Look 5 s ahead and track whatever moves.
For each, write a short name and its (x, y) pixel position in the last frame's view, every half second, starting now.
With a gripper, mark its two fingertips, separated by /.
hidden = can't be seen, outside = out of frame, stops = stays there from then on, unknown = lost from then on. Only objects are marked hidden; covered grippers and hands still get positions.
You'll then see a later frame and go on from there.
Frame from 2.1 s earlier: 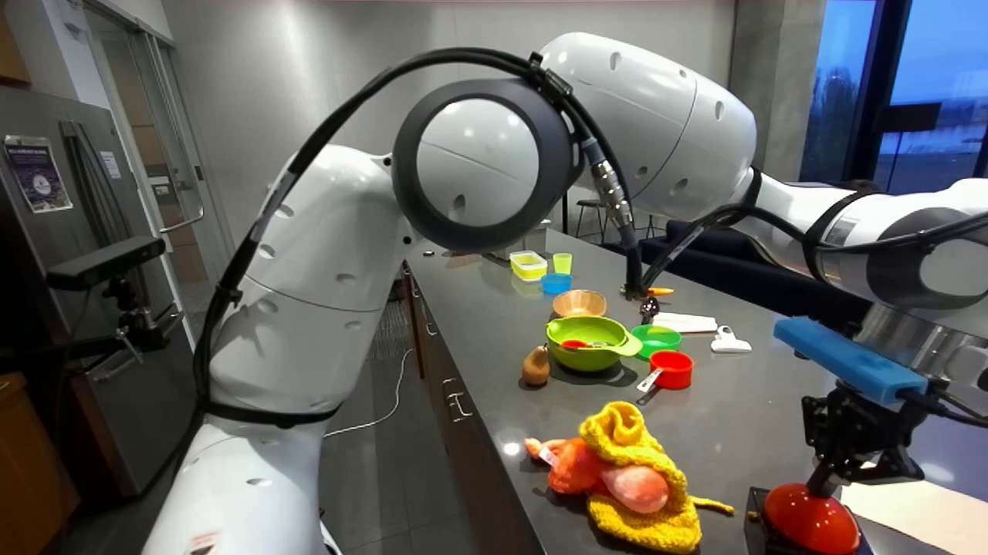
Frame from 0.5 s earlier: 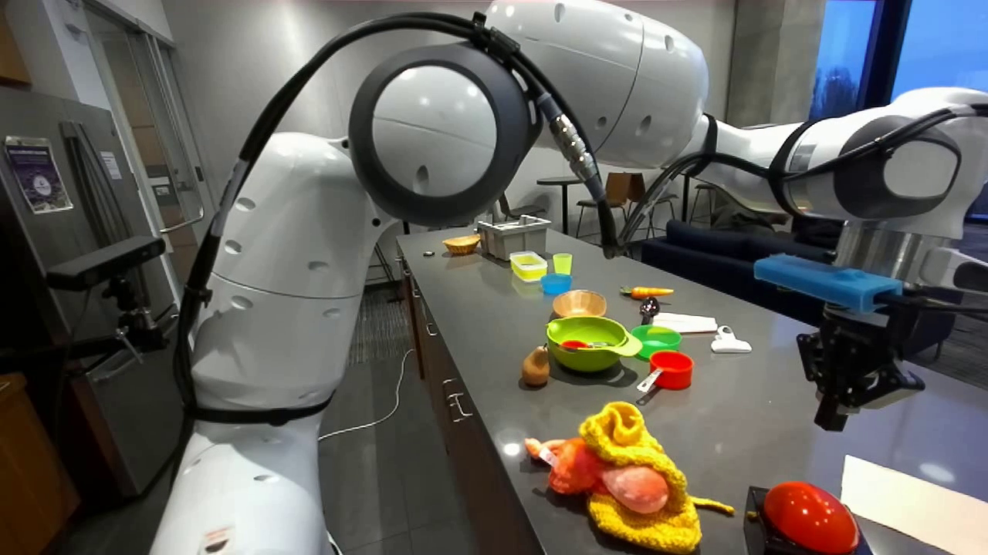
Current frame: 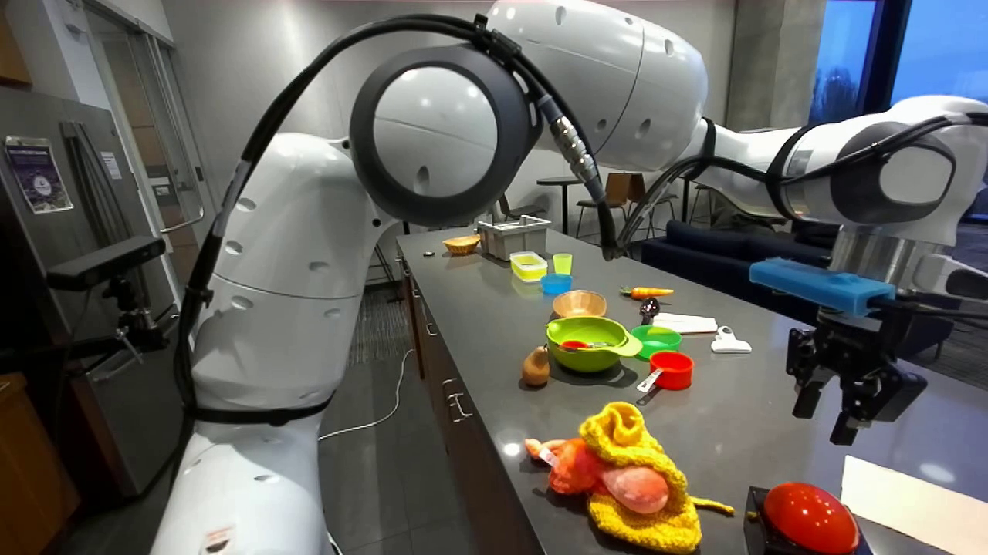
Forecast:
gripper: (841, 444)/(805, 420) (802, 435)/(745, 397) (752, 412)/(702, 378) (712, 398)/(661, 367) (710, 399)/(658, 368) (717, 399)/(665, 370) (713, 376)/(665, 351) (691, 362)/(650, 337) (672, 379)/(634, 353) (662, 391)/(626, 364) (655, 398)/(620, 370)

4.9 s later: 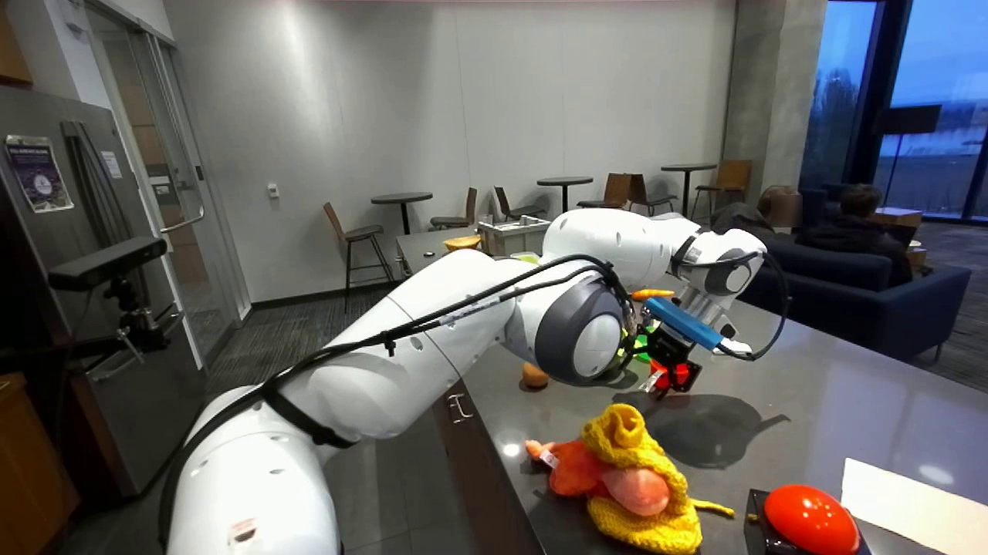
red measuring cup: (668, 372) (668, 372) (668, 372) (668, 372) (668, 372) (668, 373) (668, 376) (671, 378) (682, 381) (694, 384) (704, 387)
gripper: (656, 399)/(621, 371) (655, 387)/(620, 360) (655, 385)/(619, 359) (654, 384)/(619, 358) (656, 397)/(621, 369) (653, 408)/(620, 379) (644, 408)/(627, 393) (637, 405)/(630, 398) (638, 405)/(630, 398) (655, 407)/(647, 400) (662, 387)/(655, 380)

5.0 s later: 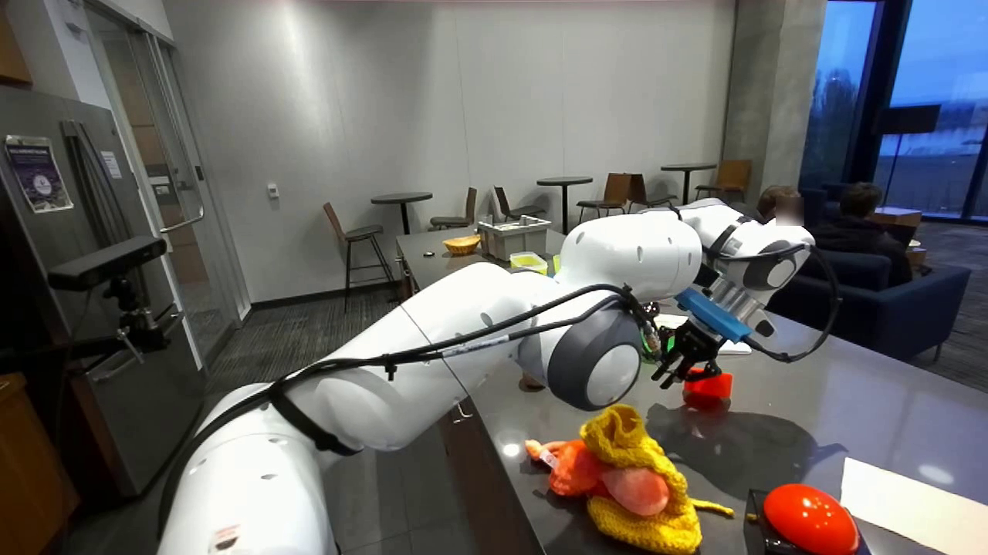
red measuring cup: (704, 387) (678, 384) (664, 386) (667, 392) (667, 392) (667, 392) (671, 395) (675, 399) (678, 404) (668, 397) (643, 376)
gripper: (662, 387)/(655, 380) (651, 364)/(644, 358) (640, 354)/(632, 348) (637, 367)/(620, 351) (643, 377)/(612, 349) (655, 380)/(621, 353) (677, 394)/(640, 370) (682, 407)/(647, 382) (676, 403)/(656, 388) (667, 390)/(663, 388) (644, 368)/(643, 366)

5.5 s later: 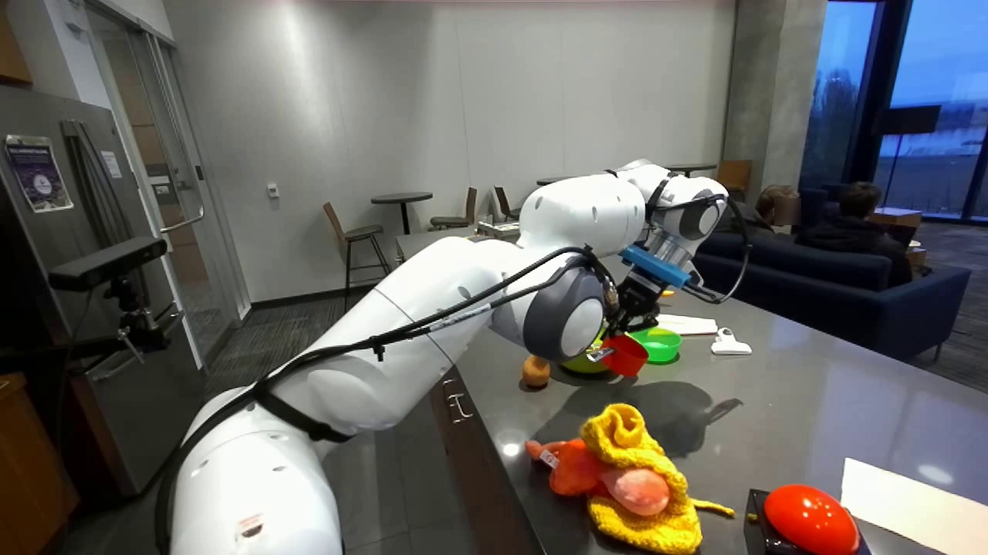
red measuring cup: (621, 356) (600, 343) (582, 333) (582, 341) (582, 343) (582, 344) (584, 345) (584, 345) (584, 345) (584, 345) hidden
gripper: (604, 342)/(602, 341) (575, 323)/(573, 321) (562, 315)/(561, 314) (572, 321)/(570, 319) (567, 323)/(565, 321) (573, 339)/(560, 323) (583, 346)/(557, 321) (598, 339)/(567, 319) (634, 339)/(598, 324) (667, 332)/(629, 318) (690, 330)/(653, 313)

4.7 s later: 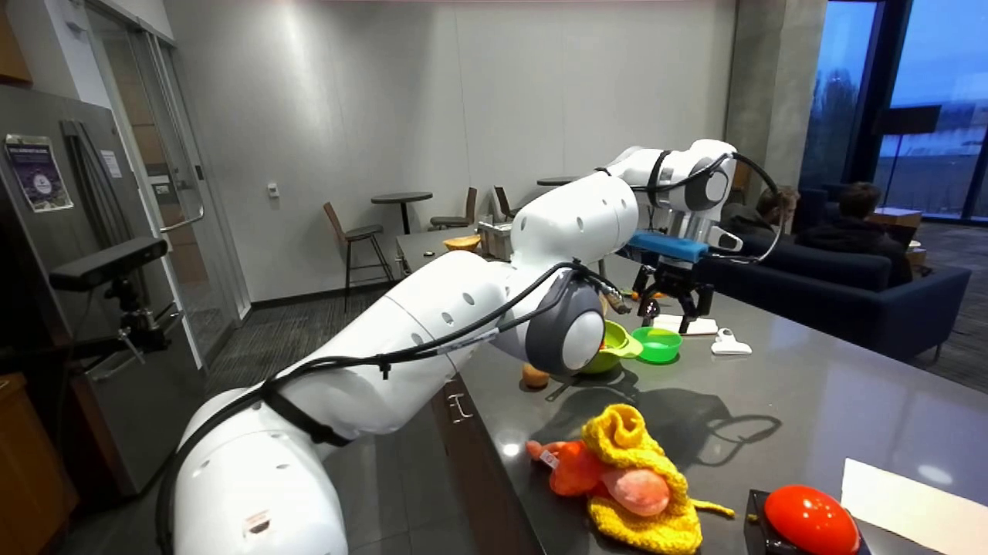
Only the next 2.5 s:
gripper: (680, 331)/(642, 316) (695, 329)/(660, 310) (705, 333)/(677, 313) (708, 336)/(688, 318) (729, 329)/(725, 311) (769, 332)/(775, 312)

